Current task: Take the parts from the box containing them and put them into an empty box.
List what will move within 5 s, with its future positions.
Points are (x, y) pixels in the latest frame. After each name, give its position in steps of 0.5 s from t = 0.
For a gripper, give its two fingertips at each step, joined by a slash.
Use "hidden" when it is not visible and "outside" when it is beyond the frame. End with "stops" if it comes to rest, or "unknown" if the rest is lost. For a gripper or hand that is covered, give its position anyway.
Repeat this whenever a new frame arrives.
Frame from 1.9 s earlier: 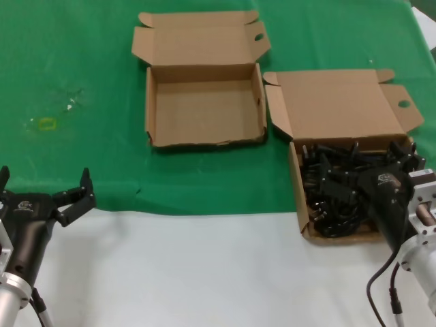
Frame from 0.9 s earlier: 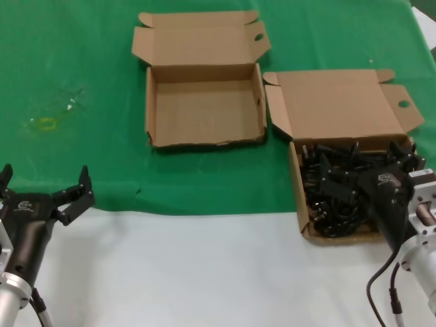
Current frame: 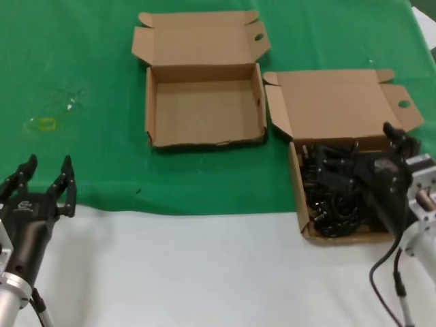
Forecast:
bundled black power cord: (365, 174) (365, 174) (365, 174) (365, 174) (365, 174) (365, 174) (365, 174) (365, 174) (365, 172) (362, 166) (357, 154)
robot's left gripper: (27, 165)/(65, 164) (40, 162)/(53, 162) (44, 162)/(49, 161) stops
robot's right gripper: (320, 147)/(386, 127) (310, 149)/(360, 101) (354, 190)/(362, 121) (410, 218)/(383, 153) (424, 203)/(392, 144) (419, 193)/(387, 134) (422, 197)/(392, 142) (412, 191)/(389, 146) (398, 179)/(387, 155) (395, 172)/(391, 162) (393, 157)/(390, 151)

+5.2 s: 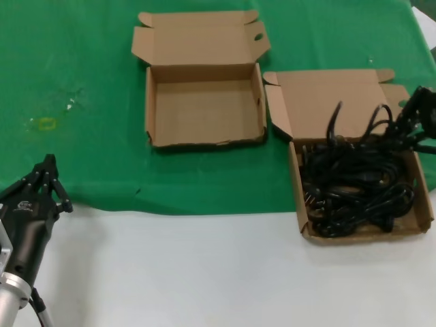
bundled black power cord: (354, 149) (323, 125) (295, 105) (271, 93) (247, 80) (226, 75) (213, 80) (216, 84) (219, 87) (212, 92) (211, 94)
robot's right gripper: (383, 148)/(381, 141) (347, 129)/(346, 123) (329, 103)/(328, 96) (304, 87)/(303, 80) (273, 75)/(272, 68) (253, 81)/(252, 74) (237, 85)/(237, 79) (241, 91)/(242, 84) (244, 95)/(244, 89) (236, 102)/(236, 96) (235, 103)/(235, 96)

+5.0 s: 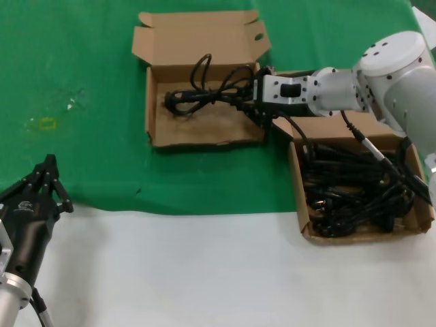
robot's left gripper: (44, 162)/(49, 161) (44, 162)/(49, 161) (44, 162)/(50, 161) (40, 162)/(54, 162) (30, 164)/(62, 163) (12, 169)/(76, 168) (4, 173)/(81, 171) stops
robot's right gripper: (235, 103)/(235, 96) (237, 105)/(237, 91) (239, 116)/(240, 79) (240, 125)/(244, 73) (238, 136)/(257, 81) (247, 143)/(282, 95) (270, 150)/(319, 113) (303, 155)/(363, 131) (331, 158)/(398, 143) stops

